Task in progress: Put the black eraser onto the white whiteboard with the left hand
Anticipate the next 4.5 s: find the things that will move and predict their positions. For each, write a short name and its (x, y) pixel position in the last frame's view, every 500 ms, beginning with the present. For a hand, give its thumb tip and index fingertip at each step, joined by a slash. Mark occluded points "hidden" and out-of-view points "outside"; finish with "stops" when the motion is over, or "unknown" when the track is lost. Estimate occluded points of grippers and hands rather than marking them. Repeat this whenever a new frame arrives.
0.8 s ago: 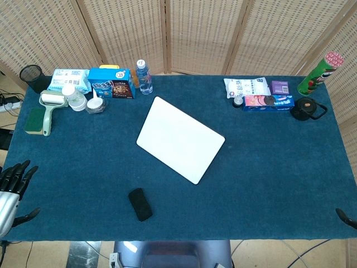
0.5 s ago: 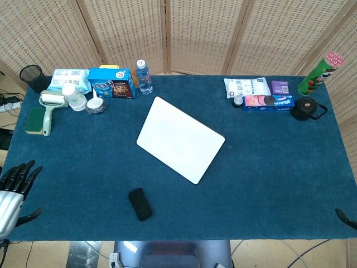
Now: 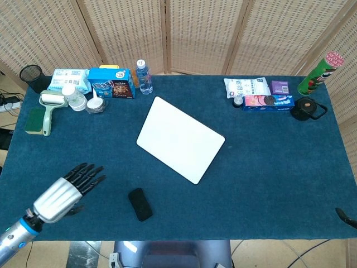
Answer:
black eraser: (141, 204) (141, 204) (141, 204) (142, 200) (146, 172) (161, 142) (170, 133) (174, 132) stops
left robot hand: (83, 207)/(105, 177) (113, 209)/(137, 189) (134, 211)/(158, 200) (137, 206)/(157, 199) (143, 180)/(160, 169) (156, 151)/(172, 136) (165, 144)/(181, 126) (170, 143)/(189, 119) (163, 147)/(181, 117) (100, 163)/(105, 124)

